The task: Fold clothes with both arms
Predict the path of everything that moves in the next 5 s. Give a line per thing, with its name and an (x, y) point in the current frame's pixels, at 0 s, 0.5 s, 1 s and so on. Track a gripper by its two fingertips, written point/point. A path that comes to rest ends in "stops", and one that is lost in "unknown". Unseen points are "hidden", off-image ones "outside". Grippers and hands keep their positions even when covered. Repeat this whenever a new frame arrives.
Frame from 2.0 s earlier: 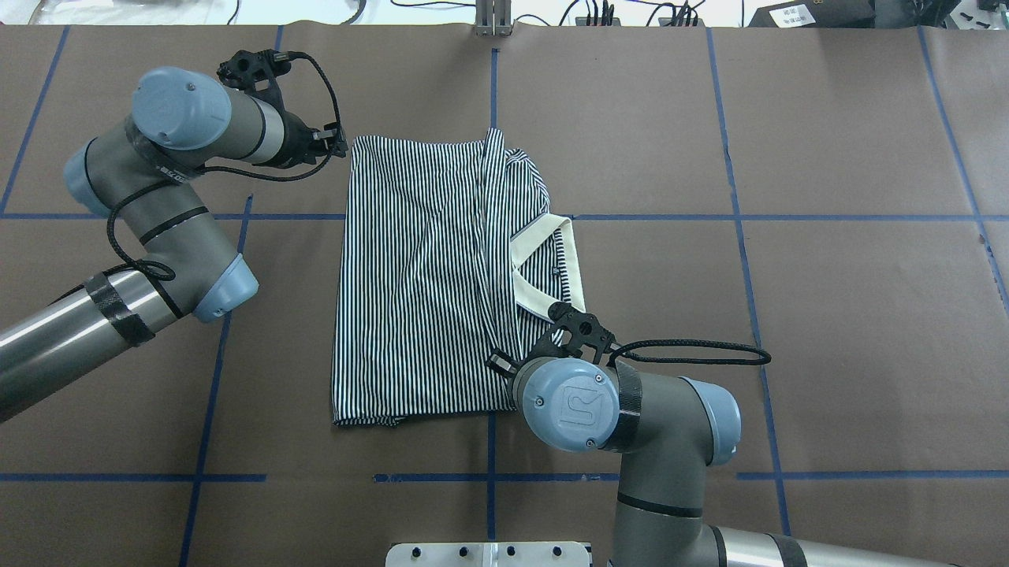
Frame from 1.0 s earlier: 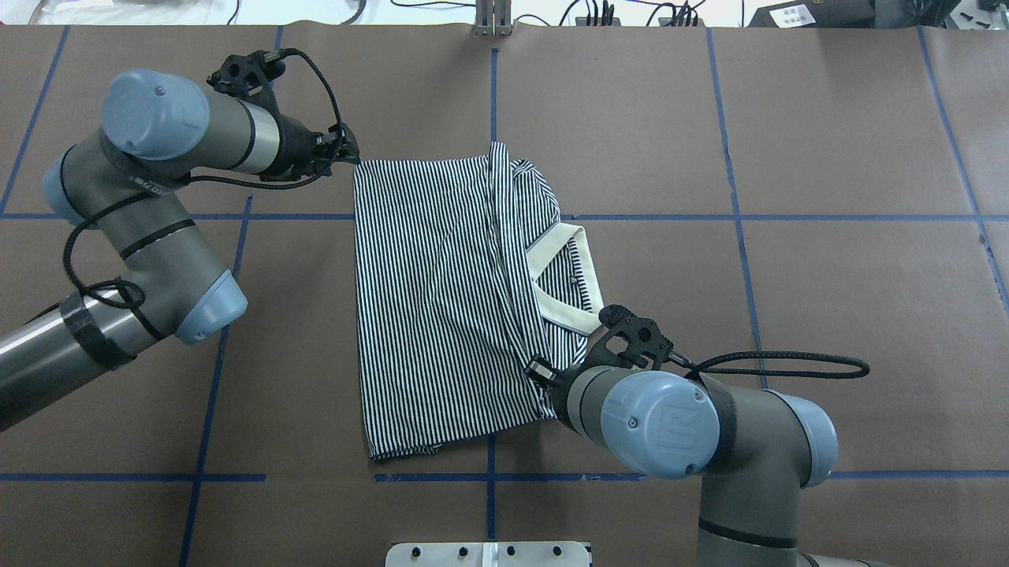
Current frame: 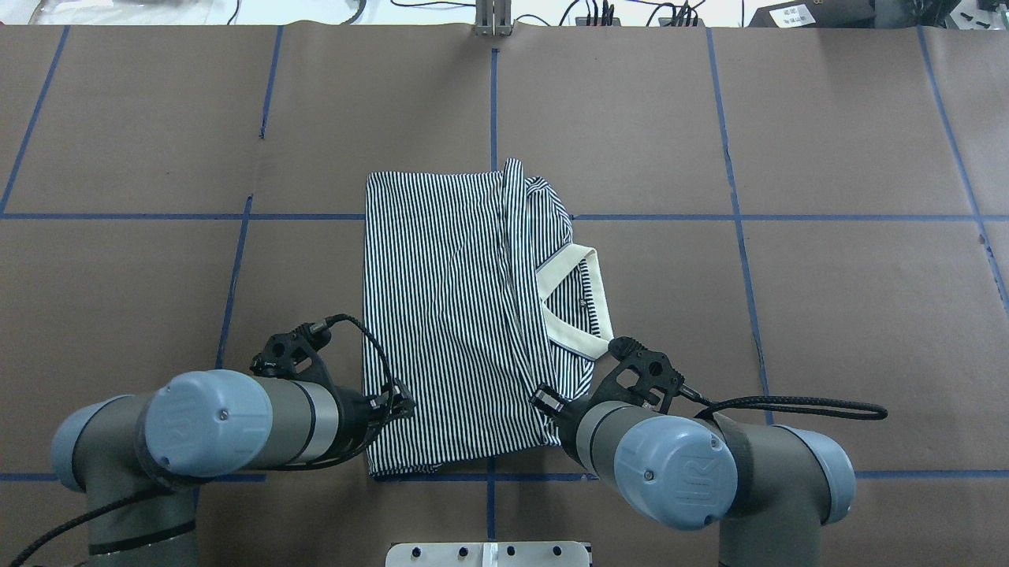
striped polo shirt: (473, 317) (473, 317) (473, 317) (473, 317) (473, 317) (480, 327) (490, 330) (493, 302) (491, 285) (491, 278) (492, 276)
robot's left gripper: (378, 428)/(411, 406) (367, 456)/(398, 438) (365, 463)/(390, 448) (365, 471)/(387, 458) (367, 474)/(385, 464) (377, 468)/(378, 467) (365, 461)/(366, 461) (372, 302)/(373, 301) (376, 229)/(376, 228) (352, 176)/(362, 172) (368, 180)/(387, 171)
robot's right gripper: (557, 412)/(558, 412) (556, 412)/(556, 412) (553, 412)/(554, 412) (552, 412)/(553, 413) (552, 412)/(553, 412) (557, 414)/(558, 415) (579, 430)/(580, 430) (574, 309)/(574, 309) (546, 212)/(546, 212) (519, 132)/(544, 154) (531, 118)/(574, 154)

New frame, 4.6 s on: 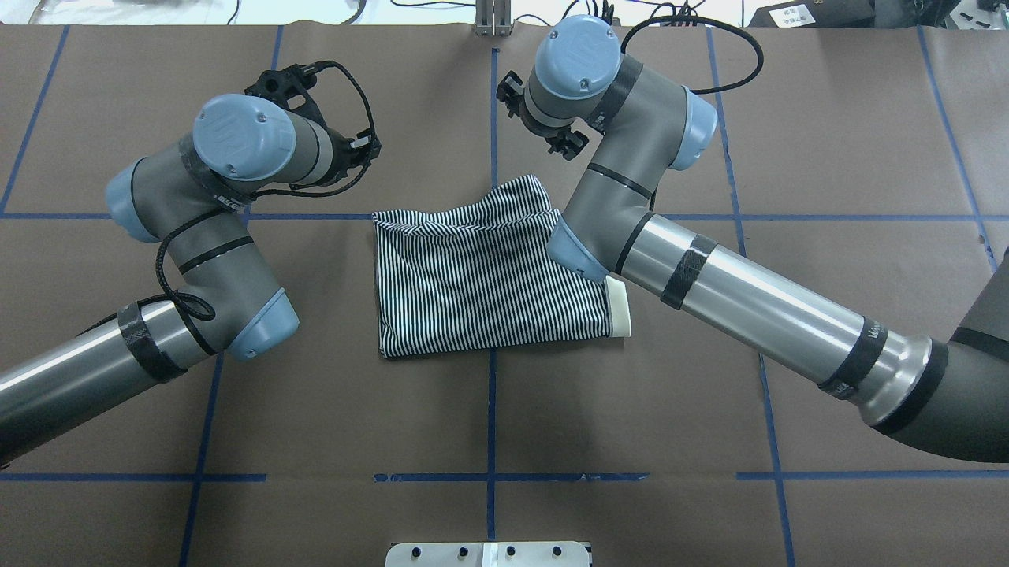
robot's left gripper: (347, 171)/(365, 162) (392, 196)/(397, 193) (434, 239)/(435, 239) (434, 217)/(435, 217) (403, 150)/(403, 150) (299, 121)/(299, 121) (99, 75)/(100, 75) outside outside outside outside
robot's right gripper: (518, 118)/(551, 148) (538, 122)/(581, 158) (539, 128)/(585, 162) (542, 134)/(588, 167) (545, 141)/(590, 174) (644, 134)/(693, 161) (816, 125)/(874, 132) (971, 108)/outside outside outside outside

